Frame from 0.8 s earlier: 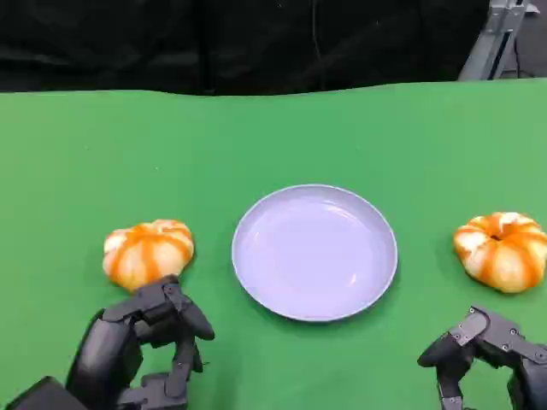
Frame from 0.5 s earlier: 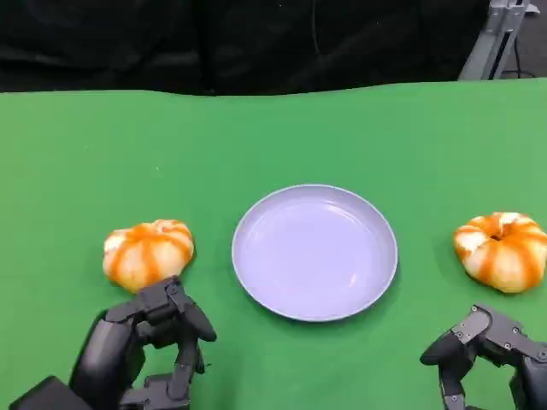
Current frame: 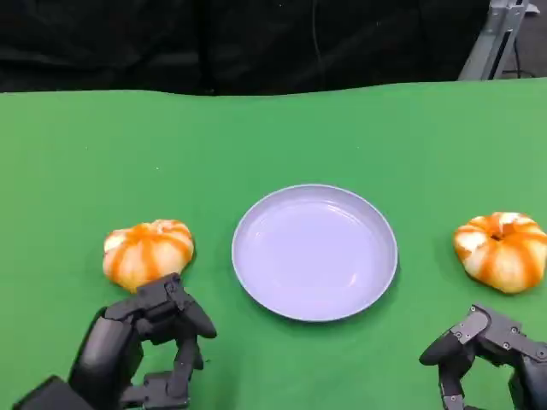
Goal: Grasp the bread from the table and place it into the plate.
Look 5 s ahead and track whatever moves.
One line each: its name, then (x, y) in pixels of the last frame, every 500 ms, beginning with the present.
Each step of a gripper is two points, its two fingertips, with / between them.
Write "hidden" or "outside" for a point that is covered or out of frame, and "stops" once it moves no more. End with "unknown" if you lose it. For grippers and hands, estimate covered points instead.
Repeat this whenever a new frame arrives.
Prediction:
orange-striped bread roll: (149, 255) (149, 255) (149, 255) (149, 255) (149, 255) (149, 255) (153, 251) (161, 226) (168, 201) (202, 183) (266, 219)
left gripper: (201, 366)/(215, 335) (206, 326)/(216, 248) (187, 304)/(199, 220) (178, 285)/(187, 204) (175, 277)/(182, 207) (173, 273)/(182, 215) (174, 265)/(181, 222) (189, 244)/(196, 214) (203, 223)/(211, 205) (235, 211)/(247, 192) (283, 246)/(313, 213)

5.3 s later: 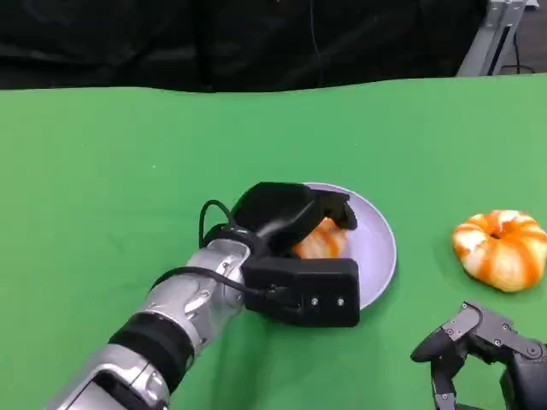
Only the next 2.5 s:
orange-striped bread roll: (305, 241) (312, 249) stops
left gripper: (312, 266)/(353, 225) (316, 277)/(367, 190) (311, 266)/(338, 164) (242, 298)/(257, 216) (214, 323)/(226, 264) (197, 347)/(207, 310)

